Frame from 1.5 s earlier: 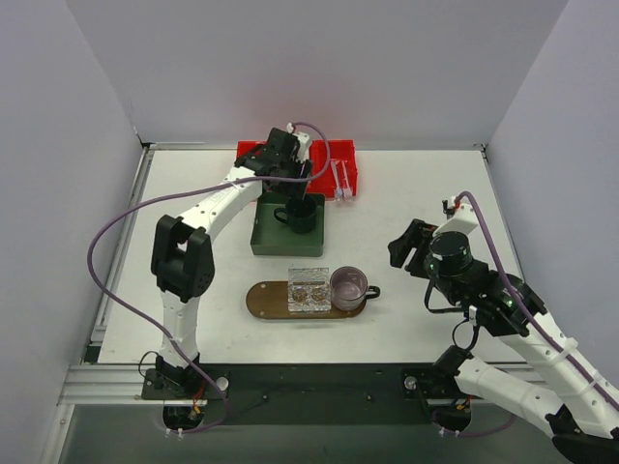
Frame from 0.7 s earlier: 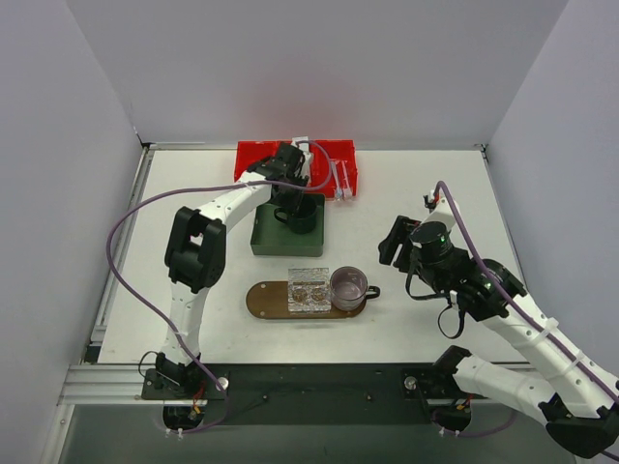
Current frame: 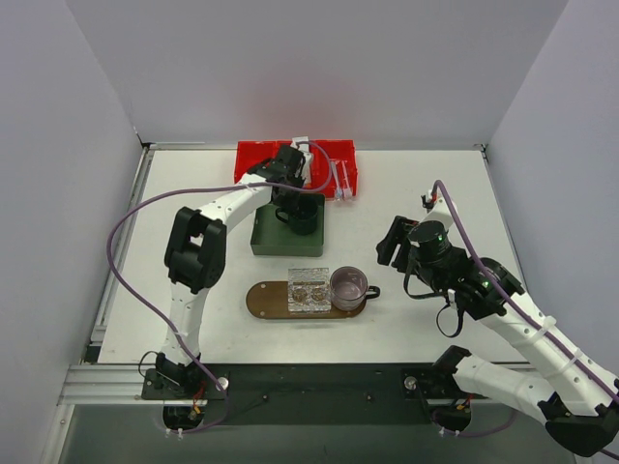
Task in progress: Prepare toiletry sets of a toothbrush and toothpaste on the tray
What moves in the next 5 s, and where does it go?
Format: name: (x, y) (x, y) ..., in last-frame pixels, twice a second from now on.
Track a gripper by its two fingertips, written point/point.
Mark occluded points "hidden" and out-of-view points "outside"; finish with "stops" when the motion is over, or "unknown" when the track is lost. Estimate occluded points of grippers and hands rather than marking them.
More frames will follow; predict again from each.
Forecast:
dark green mug: (300, 215) (298, 210) (295, 205) (277, 212) (261, 235) (251, 259) (253, 278) (256, 284) (258, 286) stops
robot's left gripper: (290, 208)/(292, 208) (287, 213)/(289, 214) (285, 200)/(287, 200) (262, 198)/(264, 198) (244, 226)/(246, 227) (237, 251)/(240, 252) (241, 266)/(243, 267) (246, 279)/(248, 280) stops

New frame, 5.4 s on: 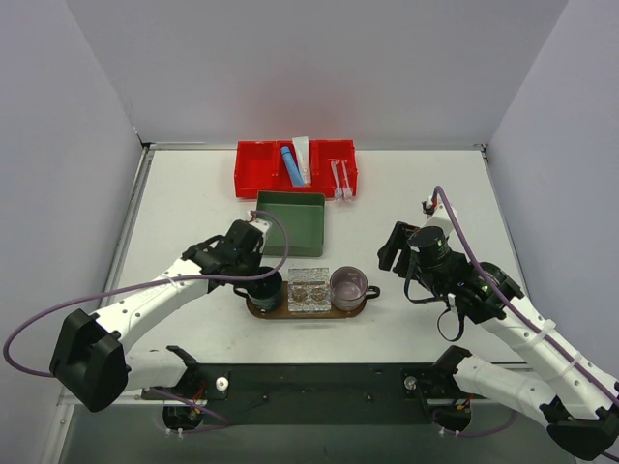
robot's left gripper: (250, 280)/(252, 280) (248, 279)/(253, 281) (245, 278)/(255, 282) (242, 273)/(256, 277) (235, 253)/(253, 257) (251, 208)/(268, 209) (287, 154)/(300, 152) (289, 174)/(301, 174) (287, 182)/(298, 182) (287, 184)/(301, 184) (287, 183)/(306, 183)

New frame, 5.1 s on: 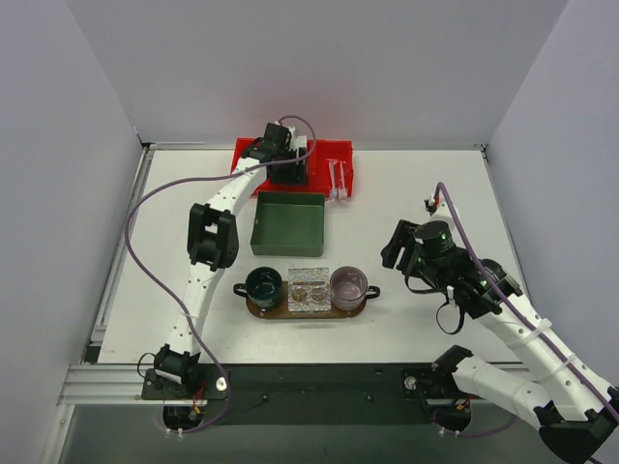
blue toothpaste tube: hidden hidden (287, 164) (287, 164) (287, 164) (287, 164) hidden (289, 161) (293, 130) (294, 163) (295, 210)
robot's left gripper: (287, 183)/(306, 183) (292, 184)/(298, 184) (292, 180)/(292, 180) (288, 163)/(288, 163) (282, 171)/(292, 172) (280, 178)/(293, 179) (287, 182)/(291, 182) (288, 181)/(288, 181) (291, 147)/(291, 147) (290, 187)/(290, 187) (285, 236)/(285, 236)
robot's right gripper: (384, 252)/(408, 257) (387, 249)/(411, 255) (387, 249)/(411, 255) (387, 249)/(411, 255) (387, 249)/(411, 255) (387, 248)/(411, 255) (386, 248)/(410, 255) (386, 248)/(410, 255) (388, 248)/(412, 254) (368, 248)/(391, 242) (323, 265)/(336, 246)

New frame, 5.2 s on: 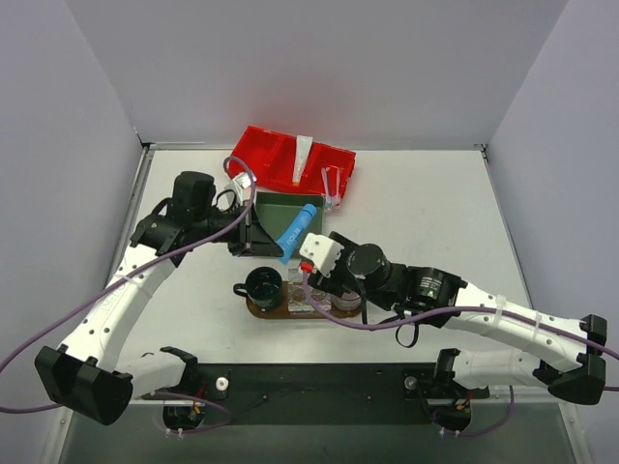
blue toothpaste tube: (296, 233) (304, 255) (300, 262) (296, 270) (287, 280) (283, 278) (285, 275) (278, 270) (277, 271) (277, 272) (277, 266)
robot's left gripper: (283, 252)/(283, 252) (293, 275)/(293, 275) (295, 276)/(295, 276) (299, 260)/(305, 258) (280, 224)/(292, 219) (257, 222)/(278, 224) (266, 254)/(289, 259) (267, 250)/(290, 255) (252, 258)/(274, 255) (260, 266)/(281, 260) (271, 269)/(282, 264)
robot's right gripper: (318, 269)/(329, 247) (306, 276)/(311, 253) (305, 267)/(306, 262) (307, 259)/(309, 256) (326, 235)/(329, 232) (325, 255)/(337, 242) (326, 257)/(341, 245) (328, 260)/(345, 247) (322, 259)/(339, 247) (334, 260)/(351, 249) (339, 261)/(356, 251)

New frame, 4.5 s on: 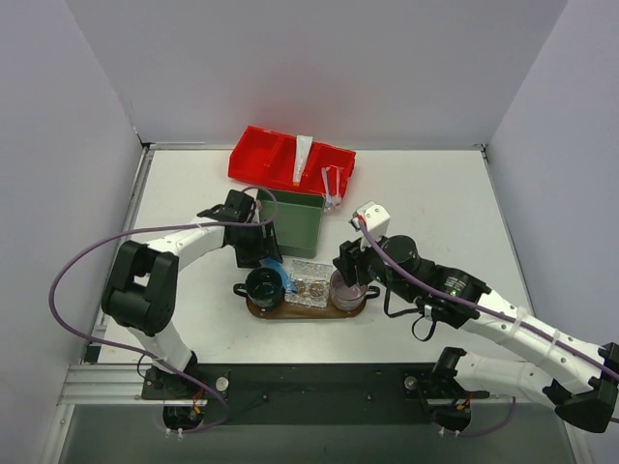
blue toothpaste tube: (277, 272) (277, 266) (278, 260) (267, 236) (233, 220) (225, 223) stops
robot's left gripper: (261, 267)/(282, 261) (271, 268)/(282, 264) (277, 260)/(283, 256) (265, 230)/(272, 228) (223, 211)/(231, 210) (218, 213)/(225, 212) stops
robot's right gripper: (335, 260)/(351, 249) (339, 261)/(356, 251) (340, 262)/(357, 252) (334, 268)/(348, 260) (287, 274)/(302, 267) (284, 275)/(297, 269) (287, 273)/(299, 269) (289, 272)/(296, 270) (288, 273)/(293, 271) (288, 274)/(293, 273) (288, 277)/(291, 277)

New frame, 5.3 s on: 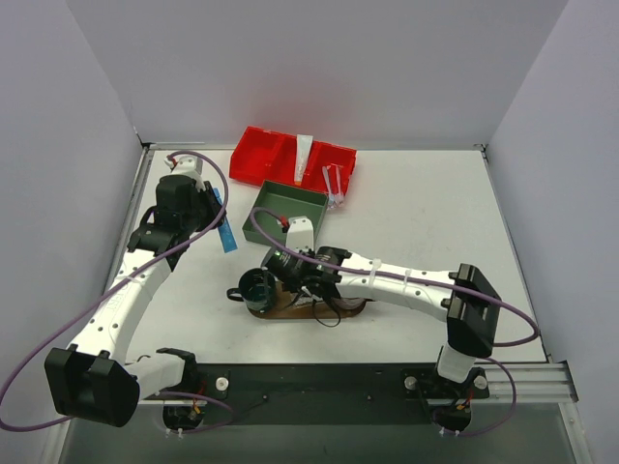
blue toothpaste tube: (223, 221) (224, 221) (224, 221) (224, 221) (224, 221) (224, 222) (224, 222) (225, 223) (237, 229) (258, 238) (271, 240)
robot's left gripper: (216, 211)/(224, 210) (216, 211)/(224, 210) (217, 211)/(224, 210) (217, 211)/(224, 210) (218, 211)/(225, 210) (218, 213)/(225, 211) (218, 213)/(225, 211) (218, 213)/(225, 211) (230, 212)/(237, 210) (263, 229)/(267, 226) (271, 228)/(274, 226)
robot's right gripper: (290, 279)/(300, 277) (304, 279)/(314, 278) (307, 281)/(316, 280) (307, 283)/(312, 283) (304, 286)/(309, 286) (303, 292)/(308, 291) (303, 295)/(308, 294) (301, 294)/(310, 293) (284, 269)/(305, 267) (269, 264)/(284, 262) (269, 264)/(276, 263)

